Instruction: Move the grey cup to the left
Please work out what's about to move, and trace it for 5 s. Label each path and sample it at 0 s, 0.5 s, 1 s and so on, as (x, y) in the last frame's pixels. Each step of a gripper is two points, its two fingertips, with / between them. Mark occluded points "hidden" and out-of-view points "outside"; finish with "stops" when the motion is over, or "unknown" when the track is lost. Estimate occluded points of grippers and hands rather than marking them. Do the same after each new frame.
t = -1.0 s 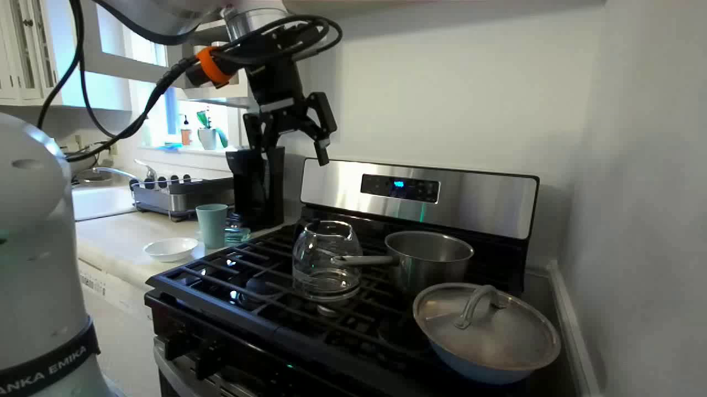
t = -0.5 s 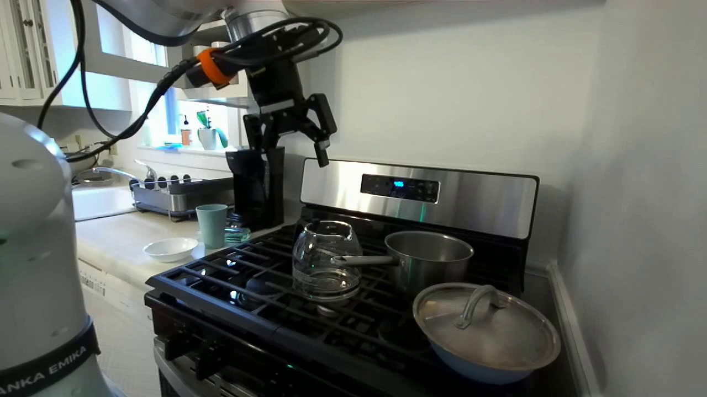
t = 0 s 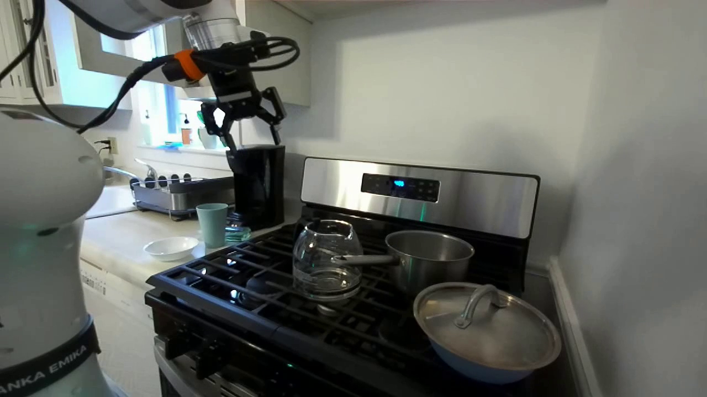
grey-green cup: (212, 225) (212, 225) (212, 225) (212, 225) (212, 225) (212, 225) (212, 225) (212, 225) (212, 225) (208, 219) (182, 188)
gripper: (277, 144)/(237, 153) (233, 138)/(196, 148) (225, 141)/(189, 150) (193, 152)/(158, 163) (184, 172)/(155, 184) (195, 192)/(168, 204) (201, 201)/(175, 214) (202, 207)/(185, 217) (203, 211)/(189, 218) (195, 212)/(194, 213) (170, 180)/(169, 181)

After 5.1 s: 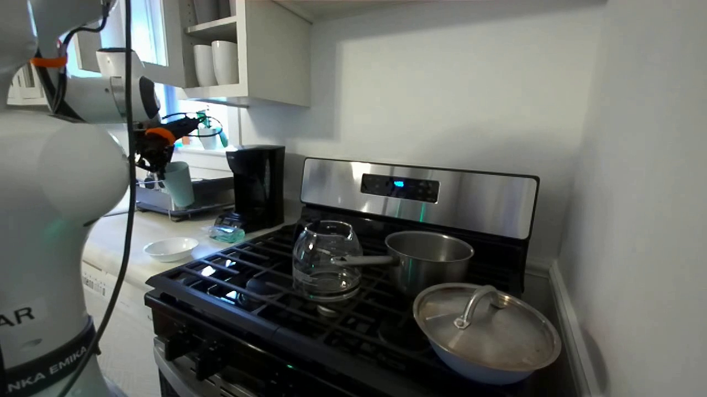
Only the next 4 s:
grey-green cup: (178, 184) (141, 187) (128, 191) (122, 202) (120, 211) (119, 217) stops
gripper: (163, 177)/(162, 178) (119, 178)/(119, 179) (117, 182)/(116, 183) (115, 195)/(114, 195) (116, 204)/(115, 205) (116, 198)/(112, 204) (108, 177)/(91, 186) (116, 179)/(86, 186) (160, 167)/(123, 169)

